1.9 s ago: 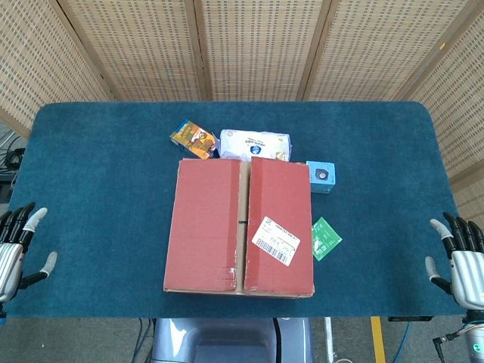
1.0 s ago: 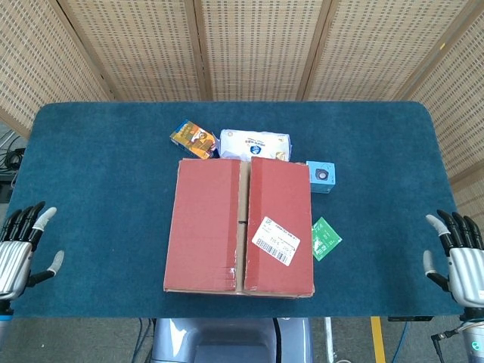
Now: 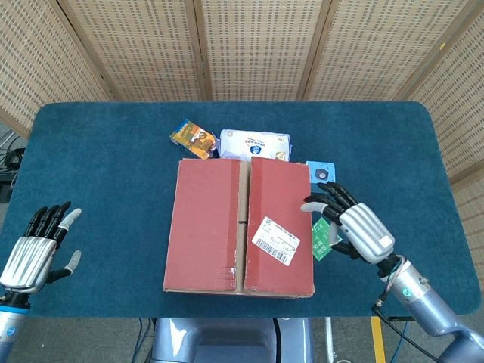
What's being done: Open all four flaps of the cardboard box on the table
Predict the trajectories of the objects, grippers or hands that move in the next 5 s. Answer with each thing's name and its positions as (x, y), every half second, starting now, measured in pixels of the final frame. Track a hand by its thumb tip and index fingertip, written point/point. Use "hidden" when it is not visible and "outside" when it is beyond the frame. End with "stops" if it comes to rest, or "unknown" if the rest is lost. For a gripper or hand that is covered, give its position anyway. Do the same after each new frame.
left robot hand: (78, 253)/(79, 211) (84, 249)/(87, 207) (86, 247)/(90, 205) (86, 247)/(90, 206) (87, 247)/(91, 206) (88, 247)/(91, 205) (87, 245)/(90, 204) (87, 244)/(90, 204) (89, 245)/(93, 203) (95, 240)/(101, 199) (118, 234)/(134, 197)
right robot hand: (334, 225)/(303, 208) (284, 239)/(251, 228) (265, 247)/(236, 238) (264, 250)/(238, 244) (262, 250)/(238, 245) (262, 247)/(242, 243) (272, 238)/(254, 233) (307, 224)/(285, 216) (346, 214)/(324, 202) (376, 208)/(356, 197) (390, 212)/(368, 189)

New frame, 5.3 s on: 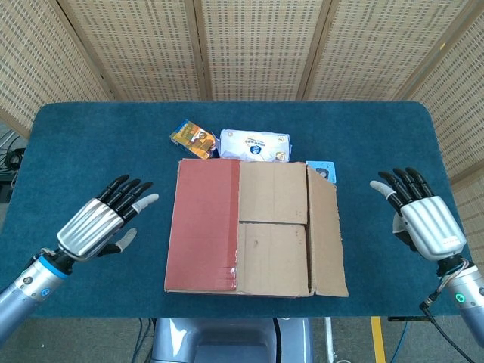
left robot hand: (134, 231)/(157, 196) (184, 234)/(218, 214) (223, 239)/(247, 230) (229, 237)/(247, 232) (218, 232)/(235, 228) (201, 227)/(221, 222) (174, 223)/(196, 216) (140, 222)/(163, 212) (101, 219)/(124, 209) (133, 228)/(150, 194) (172, 226)/(195, 179)
right robot hand: (396, 216)/(372, 184) (401, 228)/(380, 194) (407, 231)/(388, 196) (411, 230)/(392, 196) (409, 229)/(391, 194) (408, 228)/(389, 193) (405, 227)/(386, 192) (402, 227)/(382, 193) (396, 228)/(375, 194) (398, 230)/(378, 196) (401, 230)/(381, 196)

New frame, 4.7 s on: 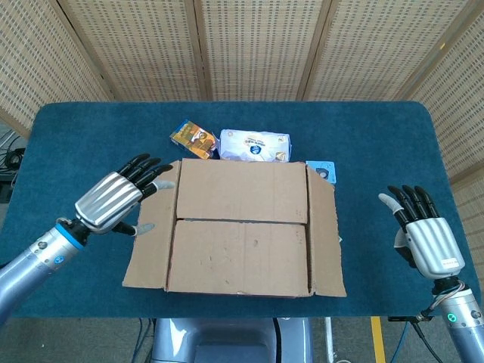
left robot hand: (152, 225)/(173, 185) (186, 226)/(209, 175) (197, 223)/(217, 175) (200, 222)/(219, 176) (202, 222)/(220, 173) (196, 211)/(213, 156) (190, 175)/(203, 115) (202, 143)/(218, 89) (203, 138)/(216, 84) (200, 157)/(213, 127) (194, 189)/(200, 178)
right robot hand: (400, 230)/(380, 196) (401, 231)/(382, 197) (405, 232)/(387, 197) (409, 231)/(391, 197) (411, 231)/(393, 196) (410, 230)/(392, 194) (410, 230)/(392, 194) (414, 229)/(396, 194) (414, 229)/(397, 194) (411, 231)/(394, 196) (411, 235)/(393, 199)

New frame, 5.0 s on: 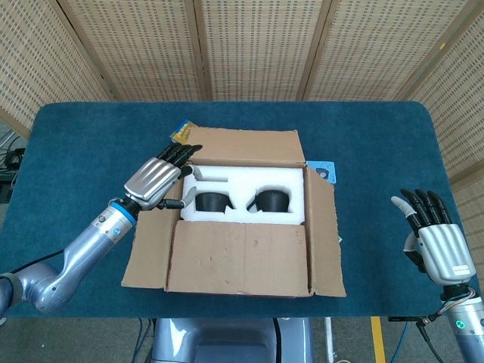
left robot hand: (194, 189)/(200, 178) (199, 212)/(203, 199) (202, 230)/(205, 216) (202, 233)/(205, 220) (200, 238)/(205, 225) (197, 254)/(205, 241) (197, 287)/(208, 271) (197, 316)/(209, 302) (195, 332)/(208, 319) (185, 311)/(206, 285) (143, 262)/(157, 229)
right robot hand: (411, 235)/(393, 199) (414, 236)/(397, 200) (416, 237)/(399, 201) (417, 236)/(399, 200) (415, 235)/(397, 199) (413, 235)/(395, 198) (414, 236)/(397, 199) (416, 237)/(398, 199) (417, 237)/(400, 200) (420, 238)/(402, 201) (427, 240)/(412, 203)

